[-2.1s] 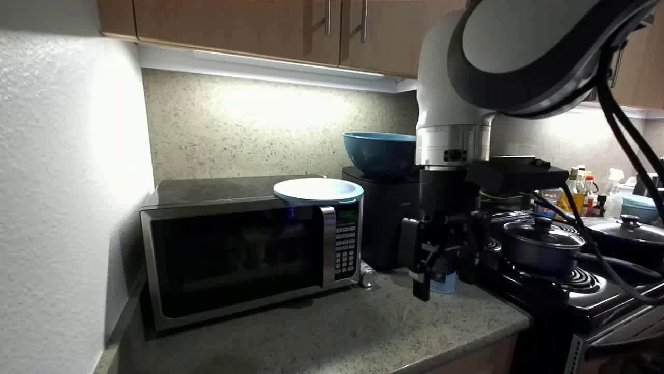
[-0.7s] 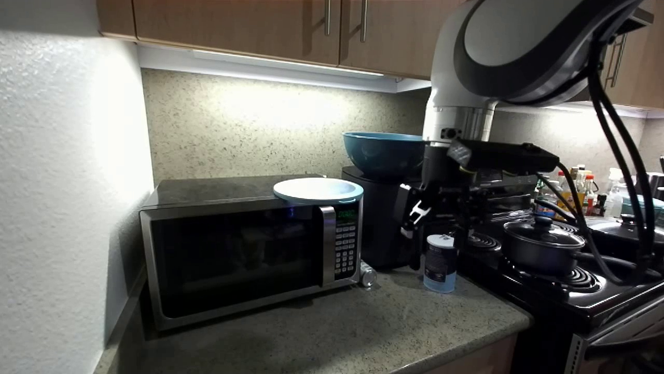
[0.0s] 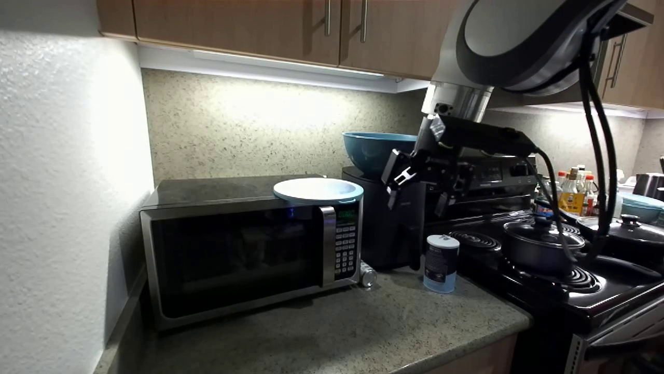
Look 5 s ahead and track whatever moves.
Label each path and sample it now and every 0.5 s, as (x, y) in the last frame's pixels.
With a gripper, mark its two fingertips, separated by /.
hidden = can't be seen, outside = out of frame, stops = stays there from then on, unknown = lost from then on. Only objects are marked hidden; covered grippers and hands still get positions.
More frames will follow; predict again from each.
light blue round lid: (319, 190) (319, 190) (319, 190) (319, 190) (319, 190) (319, 190) (319, 190) (319, 190) (315, 190) (305, 188) (305, 188)
gripper: (437, 215)/(393, 209) (400, 207)/(362, 194) (391, 199)/(355, 185) (376, 192)/(341, 171) (360, 206)/(325, 180) (360, 207)/(327, 182) (362, 214)/(331, 189) (361, 220)/(329, 195) (348, 215)/(327, 198) (334, 204)/(328, 199) (338, 207)/(324, 197)

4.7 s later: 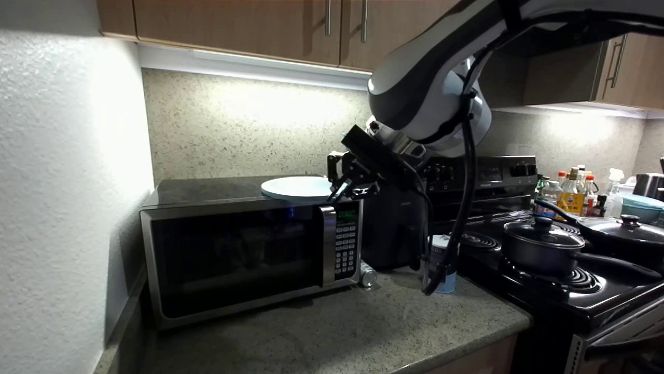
light blue round lid: (304, 188) (305, 188) (304, 187) (302, 187) (299, 185) (294, 181) (297, 176) (317, 169) (319, 183) stops
gripper: (332, 204)/(329, 201) (338, 210)/(320, 195) (325, 209)/(299, 181) (326, 209)/(301, 181) (323, 203)/(306, 184) (316, 191)/(310, 184) (320, 177)/(317, 173) (357, 144)/(355, 142) (358, 145)/(357, 143) (370, 165)/(361, 154) (383, 186)/(363, 165)

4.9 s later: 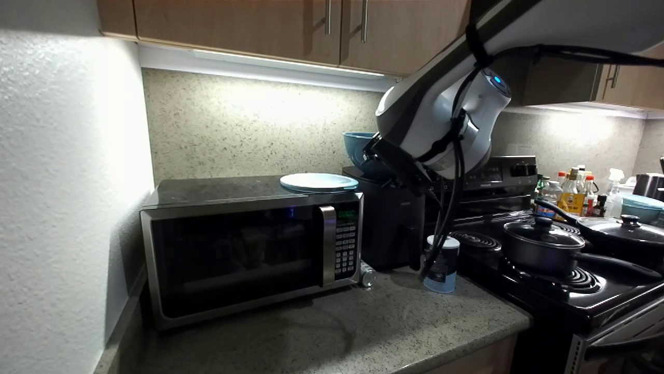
light blue round lid: (319, 183) (319, 183) (319, 183) (319, 183) (319, 183) (319, 183) (314, 182) (310, 174) (310, 156) (321, 124) (335, 122)
gripper: (382, 186)/(363, 166) (379, 184)/(357, 159) (372, 186)/(351, 162) (368, 189)/(347, 165) (364, 188)/(344, 164) (362, 191)/(342, 168) (351, 187)/(341, 174) (347, 177)/(342, 172) (340, 134)/(338, 131) (343, 99)/(341, 96) (358, 97)/(356, 94)

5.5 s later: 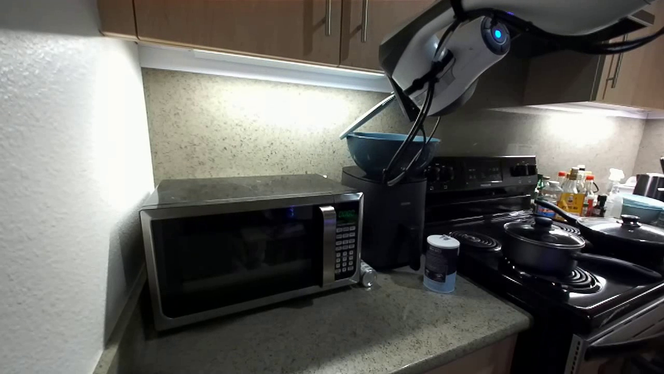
light blue round lid: (369, 115) (370, 116) (365, 122) (368, 122) (377, 120) (377, 125) (376, 130) (382, 125) (382, 107) (379, 106) (392, 126)
large blue bowl: (392, 154) (394, 154) (395, 154) (396, 154) (399, 154) (402, 154) (405, 155) (409, 156) (411, 156) stops
gripper: (396, 97)/(394, 94) (396, 98)/(395, 95) (387, 109)/(386, 106) (395, 108)/(395, 105) (406, 103)/(405, 100) (397, 117)/(396, 114) (406, 131)/(405, 128) (414, 113)/(413, 110) (415, 83)/(414, 80) (412, 84)/(412, 80) (427, 125)/(426, 122)

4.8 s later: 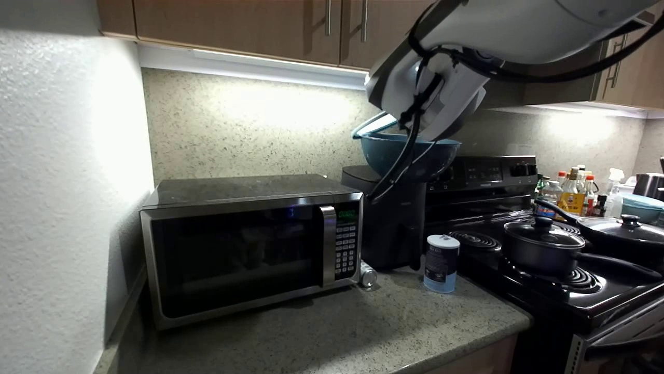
light blue round lid: (381, 122) (408, 132) (408, 130) (440, 137) (472, 143) (506, 153) (508, 172) (479, 166) (468, 165) (473, 181) (477, 196)
large blue bowl: (411, 156) (420, 157) (421, 157) (441, 178) (461, 198) (477, 215) stops
gripper: (415, 106)/(414, 103) (443, 135)/(442, 132) (443, 128)/(443, 125) (466, 127)/(467, 124) (492, 141)/(493, 138) (556, 149)/(557, 147) (554, 166)/(554, 163) (508, 146)/(507, 144) (502, 145)/(501, 143) (495, 168)/(494, 166) (505, 190)/(503, 187)

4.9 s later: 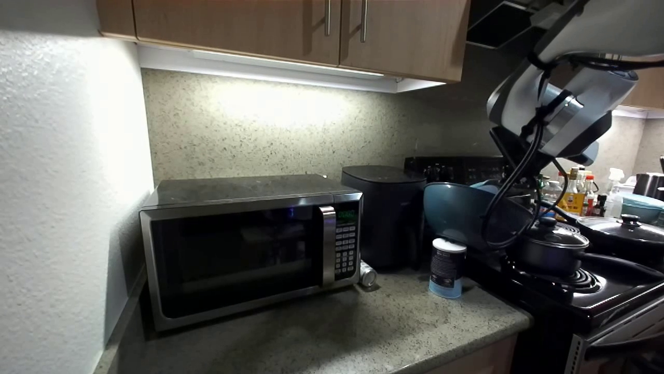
gripper: (504, 188)/(503, 186) (504, 190)/(498, 180) (505, 191)/(496, 178) (474, 194)/(458, 168) (461, 193)/(444, 167) (471, 178)/(460, 150) (477, 165)/(467, 137) (460, 172)/(451, 143) (455, 181)/(447, 153) (457, 197)/(451, 169) (460, 209)/(454, 182)

